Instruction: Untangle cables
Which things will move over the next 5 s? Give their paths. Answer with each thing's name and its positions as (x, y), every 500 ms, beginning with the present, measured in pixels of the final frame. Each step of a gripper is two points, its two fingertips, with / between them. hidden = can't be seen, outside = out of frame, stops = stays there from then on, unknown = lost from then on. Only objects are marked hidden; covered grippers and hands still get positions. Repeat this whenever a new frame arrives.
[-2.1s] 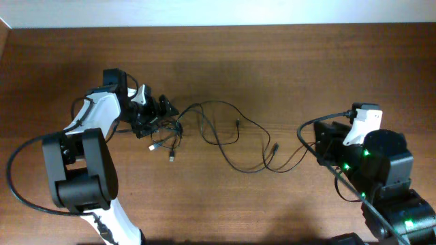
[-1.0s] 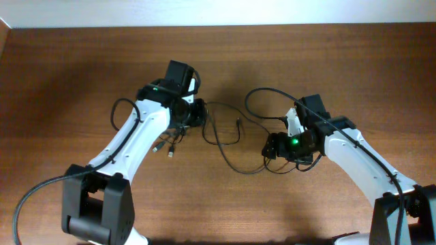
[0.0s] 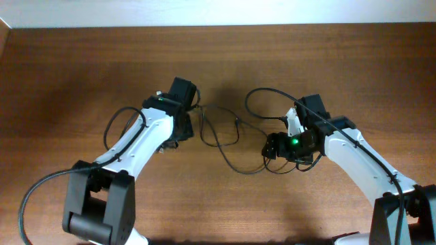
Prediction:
short thin black cable: (173, 133) (174, 136) (174, 131) (171, 132) (167, 133) (163, 134) (161, 134) (162, 133) (163, 132) (174, 132) (188, 133)
thick black USB cable: (221, 140) (221, 141) (221, 140) (215, 141) (210, 142) (204, 143) (203, 143) (203, 143) (203, 143) (210, 143) (219, 143)
long thin black cable: (251, 141) (251, 143) (251, 143) (252, 147) (253, 150) (253, 154) (253, 154) (253, 154) (253, 154) (257, 154) (262, 155)
robot's left gripper: (169, 135)/(177, 133) (169, 152)/(169, 152) (179, 120)/(179, 120) (158, 150)/(158, 150) (168, 151)/(168, 151) (166, 141)/(166, 141) (145, 119)/(148, 118) (136, 144)/(141, 140) (144, 139)/(149, 135) (148, 137)/(149, 136) (185, 135)/(185, 135)
robot's right gripper: (263, 153)/(286, 157) (263, 153)/(286, 157) (263, 153)/(286, 157) (263, 153)/(286, 157) (263, 153)/(286, 157) (263, 153)/(286, 157) (263, 153)/(286, 157) (263, 153)/(286, 157) (263, 153)/(286, 157) (263, 153)/(286, 157) (255, 156)/(276, 155)

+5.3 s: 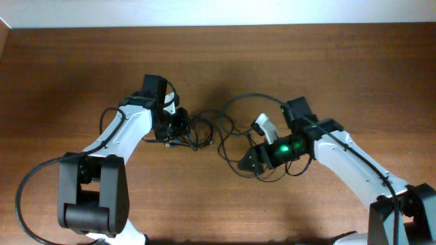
short thin black cable: (196, 133) (196, 132) (197, 132) (197, 131) (191, 130) (188, 130) stops
robot's left gripper: (188, 132)/(188, 132) (192, 131)/(192, 131) (194, 132)/(194, 132) (188, 122)/(188, 122) (158, 130)/(162, 127) (151, 131)/(153, 130) (156, 130)/(166, 124) (148, 129)/(160, 119) (154, 135)/(165, 122) (160, 130)/(170, 117) (164, 133)/(170, 126)
robot's right gripper: (239, 167)/(254, 160) (200, 153)/(215, 141) (200, 141)/(201, 140) (221, 139)/(221, 139) (213, 144)/(216, 143) (209, 145)/(218, 142) (197, 150)/(209, 144) (197, 150)/(209, 143) (197, 150)/(209, 143) (197, 150)/(209, 143) (189, 141)/(202, 134)

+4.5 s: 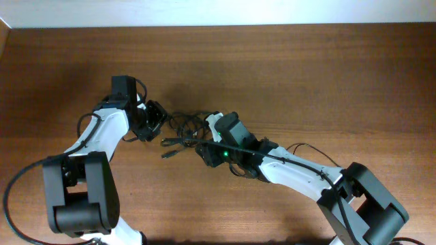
short thin black cable: (187, 129) (187, 129) (185, 130) (185, 130) (185, 130) (188, 131) (203, 130) (218, 126) (225, 124) (227, 123) (229, 123)
thick black USB cable: (218, 144) (218, 144) (217, 144) (217, 144) (217, 144) (220, 145) (231, 147) (240, 146) (244, 146) stops
long thin black cable: (264, 155) (263, 155) (262, 155) (262, 155) (262, 156) (262, 156) (266, 158) (274, 159) stops
robot's left gripper: (160, 130)/(170, 117) (164, 133)/(170, 126) (167, 128)/(167, 128) (171, 128)/(171, 128) (172, 128)/(172, 128) (167, 123)/(167, 123) (140, 137)/(140, 137) (138, 140)/(140, 137) (142, 139)/(163, 120) (186, 125)/(210, 121) (194, 109)/(214, 112)
robot's right gripper: (197, 150)/(209, 143) (189, 141)/(202, 134) (182, 132)/(201, 122) (181, 128)/(197, 119) (177, 130)/(188, 123) (203, 120)/(203, 120) (229, 124)/(229, 124) (266, 140)/(266, 140) (270, 145)/(298, 152) (271, 139)/(298, 146) (271, 139)/(298, 146)

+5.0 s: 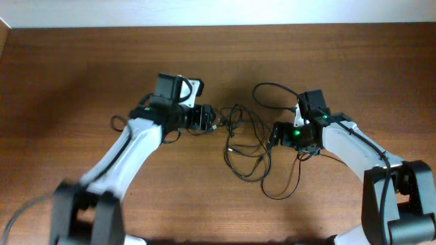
short thin black cable: (228, 123) (233, 123) (227, 121) (221, 118) stops
thick black USB cable: (245, 146) (245, 146) (241, 144) (235, 140) stops
long thin black cable: (277, 160) (277, 159) (276, 157) (267, 154) (264, 154) (263, 157) stops
robot's left gripper: (194, 114)/(214, 116) (221, 117)/(231, 121) (204, 113)/(204, 113) (203, 115)/(203, 115) (190, 115)/(190, 115) (188, 116)/(192, 115) (196, 115)/(201, 115) (196, 115)/(201, 114) (198, 113)/(199, 113) stops
robot's right gripper: (271, 139)/(298, 146) (271, 139)/(298, 146) (252, 133)/(265, 137) (238, 121)/(251, 121) (252, 110)/(252, 110) (279, 141)/(279, 141) (264, 139)/(276, 141) (255, 132)/(280, 135) (235, 118)/(245, 121) (214, 109)/(221, 112) (215, 112)/(215, 112)

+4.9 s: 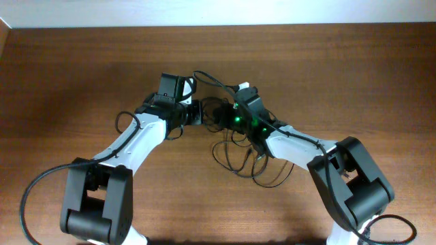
short thin black cable: (219, 117) (228, 114) (235, 118) (250, 120) (271, 123) (267, 123) (264, 123) (262, 124) (260, 126) (258, 128) (256, 130)
thick black USB cable: (234, 142) (235, 139) (236, 139) (236, 137) (235, 135) (231, 134) (236, 135) (242, 137) (234, 137) stops
long thin black cable: (260, 159) (262, 156) (262, 156) (267, 156) (275, 156) (275, 155) (277, 154) (281, 155) (283, 156) (279, 158) (275, 159)
robot's left gripper: (198, 112)/(199, 112) (197, 111)/(197, 111) (197, 111)/(197, 111) (189, 114)/(189, 114) (181, 115)/(182, 115) (166, 120)/(166, 120) (151, 127)/(178, 113) (201, 126)/(220, 125) (171, 145)/(175, 145) (153, 148)/(183, 143) (146, 168)/(177, 161)
robot's right gripper: (214, 111)/(214, 111) (245, 105)/(245, 105) (247, 130)/(247, 130) (269, 106)/(269, 106) (297, 118)/(297, 118) (298, 130)/(298, 130) (307, 135)/(307, 135) (296, 121)/(296, 121) (294, 135)/(294, 135) (294, 151)/(295, 151) (297, 158)/(300, 158)

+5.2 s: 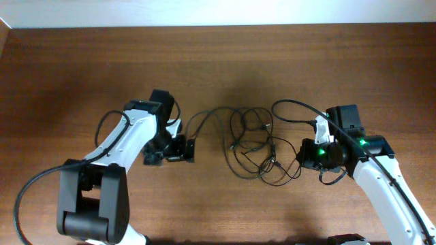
short thin black cable: (255, 131) (255, 131) (254, 131) (255, 131) (254, 132) (253, 131) (251, 130) (230, 127) (196, 123) (162, 120) (172, 133)
thick black USB cable: (235, 140) (245, 142) (245, 142) (243, 142) (240, 142) (241, 142) (242, 144) (239, 145) (233, 146) (228, 147) (228, 147)
long thin black cable: (274, 159) (274, 159) (274, 159) (274, 159) (274, 159) (273, 159) (272, 159) (267, 162) (260, 167) (252, 171) (252, 171)
robot's left gripper: (163, 165)/(193, 161) (210, 161)/(239, 155) (210, 138)/(221, 136) (244, 160)/(260, 160) (243, 160)/(253, 160) (244, 161)/(256, 161) (249, 166)/(249, 166) (210, 122)/(210, 122) (174, 122)/(174, 122) (133, 86)/(133, 86) (131, 100)/(131, 100)
robot's right gripper: (298, 157)/(301, 158) (288, 157)/(311, 162) (282, 158)/(311, 165) (291, 162)/(301, 164) (293, 161)/(299, 163) (293, 161)/(298, 162) (296, 162)/(296, 162) (282, 154)/(282, 155) (288, 158)/(288, 158) (286, 158)/(314, 164) (285, 158)/(315, 164)

